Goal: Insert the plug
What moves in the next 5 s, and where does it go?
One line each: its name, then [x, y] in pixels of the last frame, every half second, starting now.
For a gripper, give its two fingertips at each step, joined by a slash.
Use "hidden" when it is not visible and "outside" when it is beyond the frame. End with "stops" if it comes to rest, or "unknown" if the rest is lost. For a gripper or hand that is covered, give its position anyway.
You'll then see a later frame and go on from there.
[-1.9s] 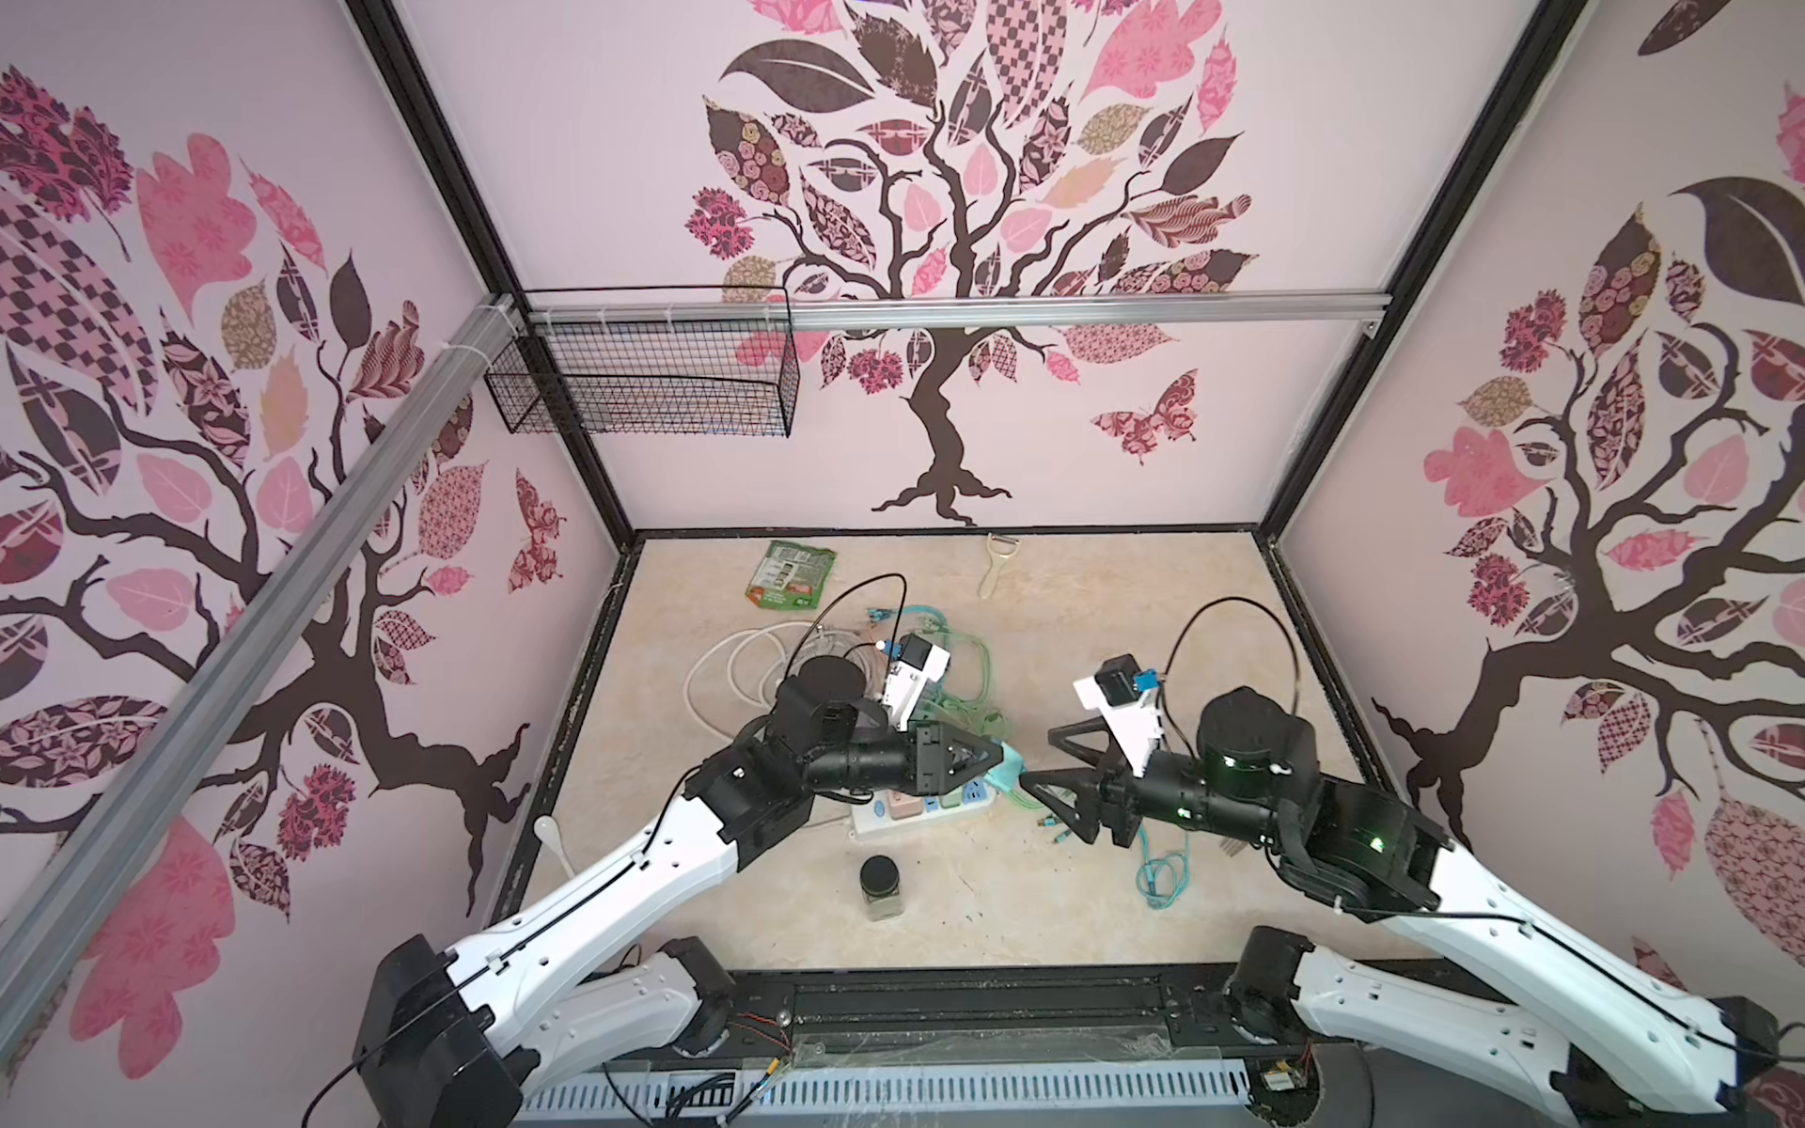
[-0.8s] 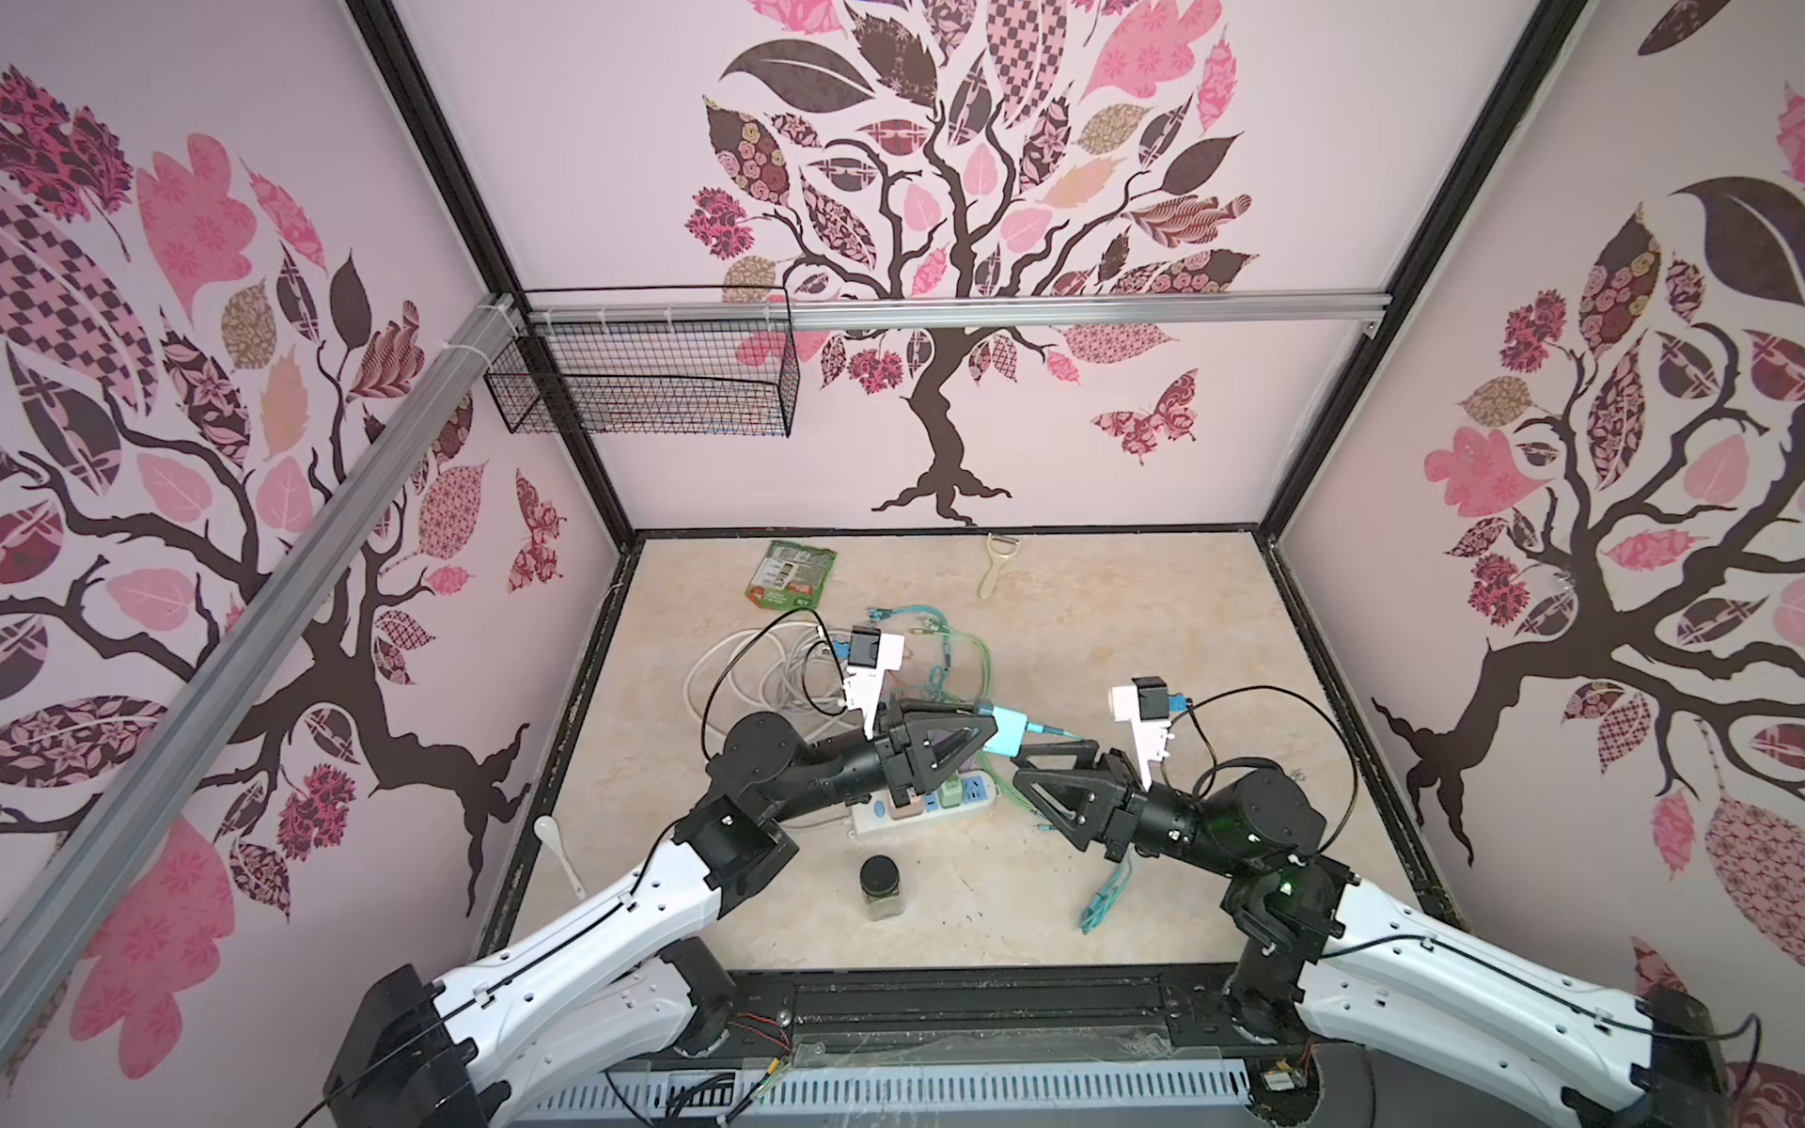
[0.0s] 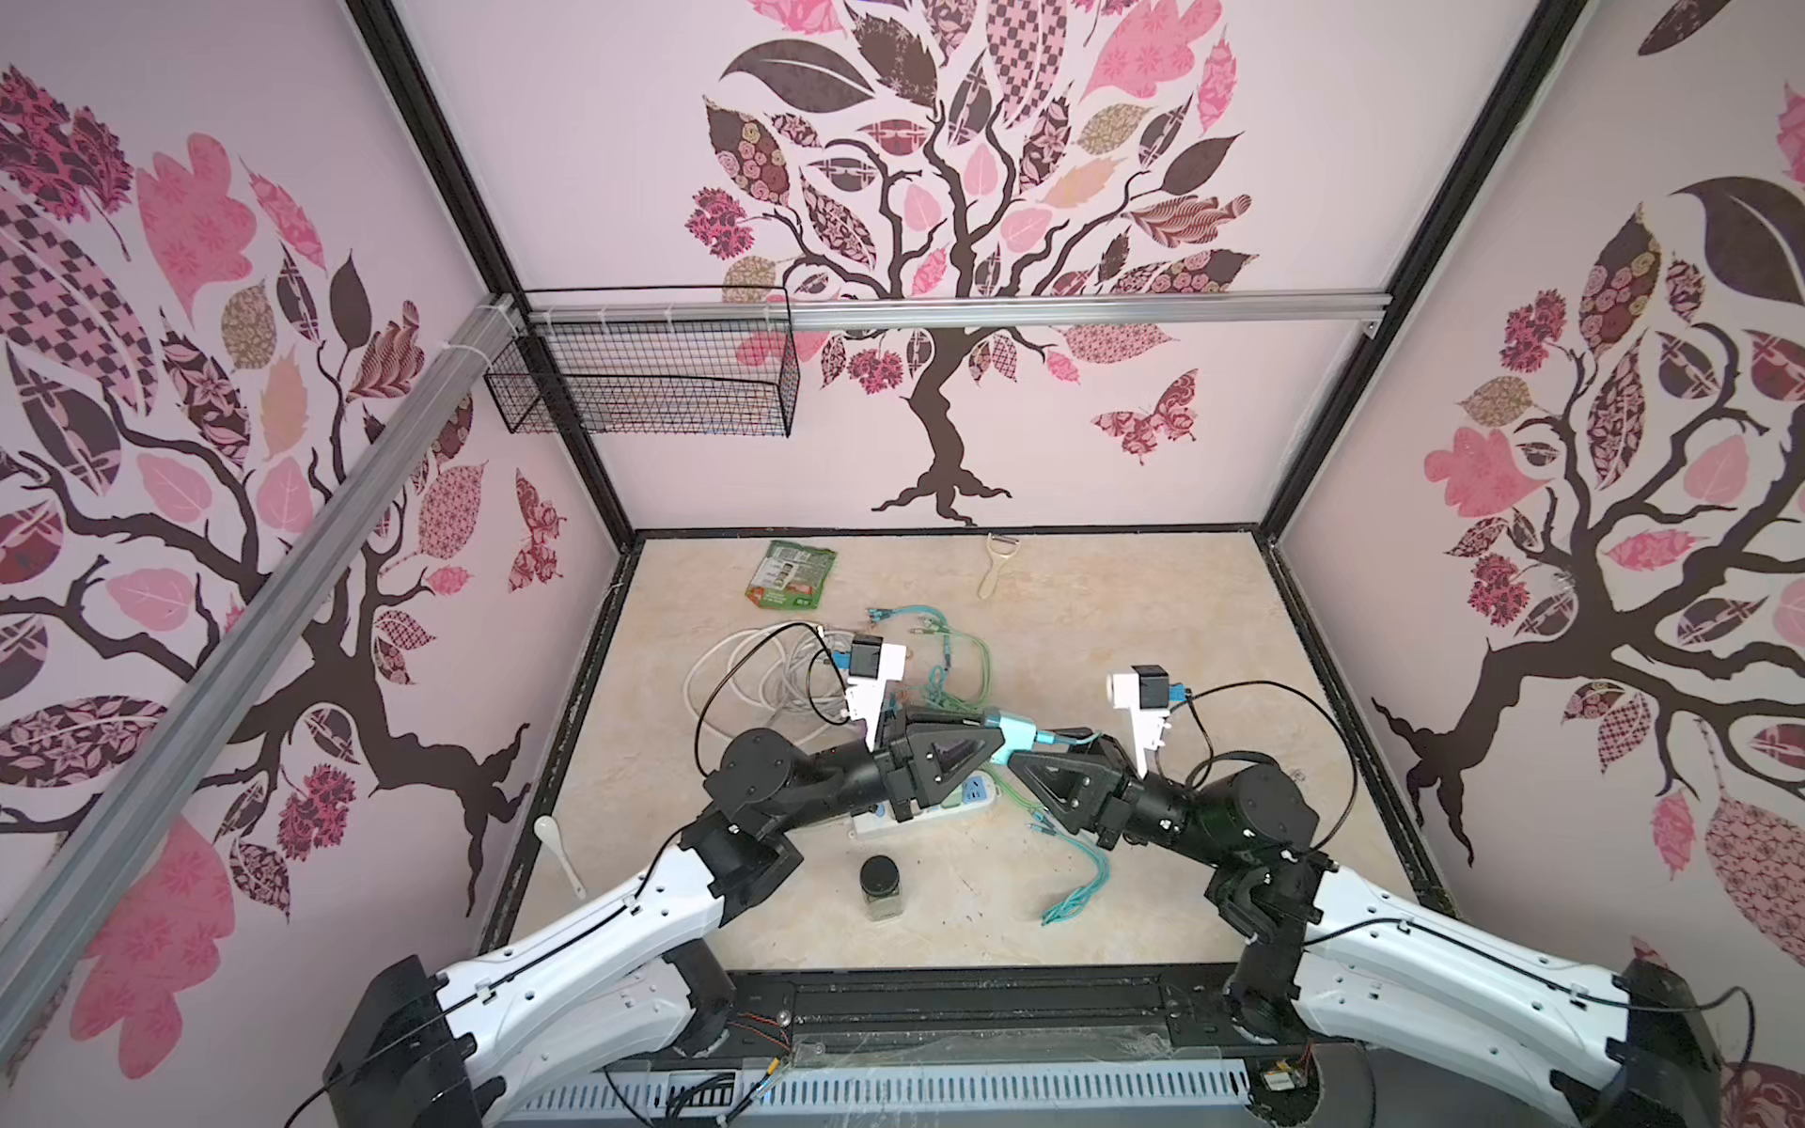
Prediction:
teal plug with cable: [1012, 739] [1012, 741] [1010, 742] [1005, 726] [996, 690] [996, 650] [1018, 598] [1027, 666] [1027, 740] [1006, 775] [992, 783]
robot's left gripper: [998, 727]/[1002, 737] [1002, 727]/[1004, 739] [997, 730]/[1000, 744] [940, 738]/[953, 767] [860, 768]/[889, 776] [820, 791]/[855, 786] [820, 802]/[856, 794] [824, 815]/[858, 807] [832, 817]/[863, 809] [843, 817]/[864, 810] [849, 804]/[867, 797]
robot's right gripper: [1011, 756]/[1007, 737] [1015, 745]/[1012, 732] [1011, 747]/[1009, 735] [1006, 734]/[1009, 721] [997, 709]/[1008, 690] [986, 669]/[993, 647] [1014, 572]/[1024, 549] [1019, 684]/[1026, 664] [1028, 748]/[1035, 728] [1000, 793]/[1005, 774] [984, 795]/[988, 775]

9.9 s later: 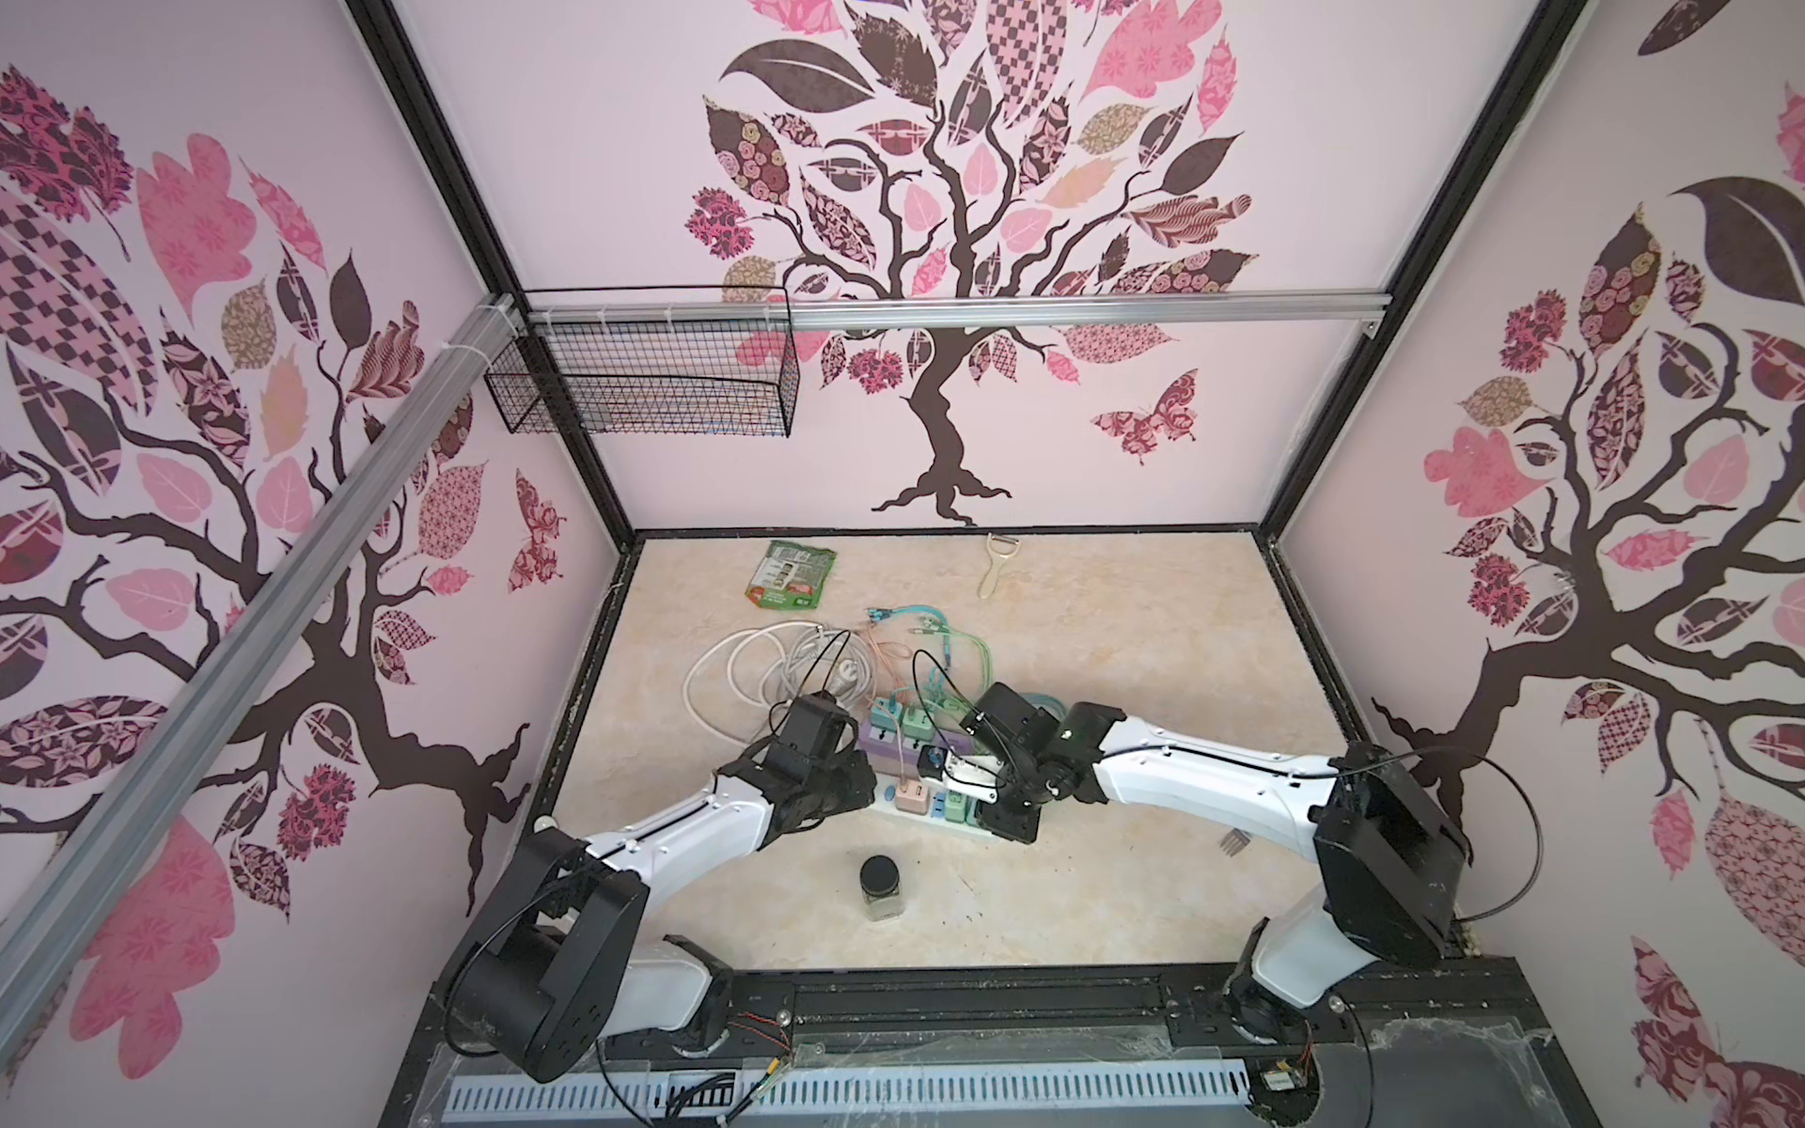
robot's left gripper: [861, 784]/[874, 781] [862, 784]/[875, 781] [862, 784]/[875, 781] [860, 787]/[872, 784] [858, 790]/[870, 787] [858, 791]/[871, 788] [847, 797]/[874, 790] [833, 794]/[871, 784] [789, 767]/[838, 751] [721, 733]/[780, 718] [683, 710]/[745, 696]
robot's right gripper: [984, 821]/[988, 801] [982, 822]/[986, 801] [982, 822]/[986, 802] [981, 822]/[986, 800] [984, 832]/[991, 798] [983, 831]/[995, 781] [997, 860]/[1013, 805] [996, 899]/[1008, 841] [990, 887]/[993, 812] [1063, 701]/[1129, 657] [1193, 683]/[1267, 700]

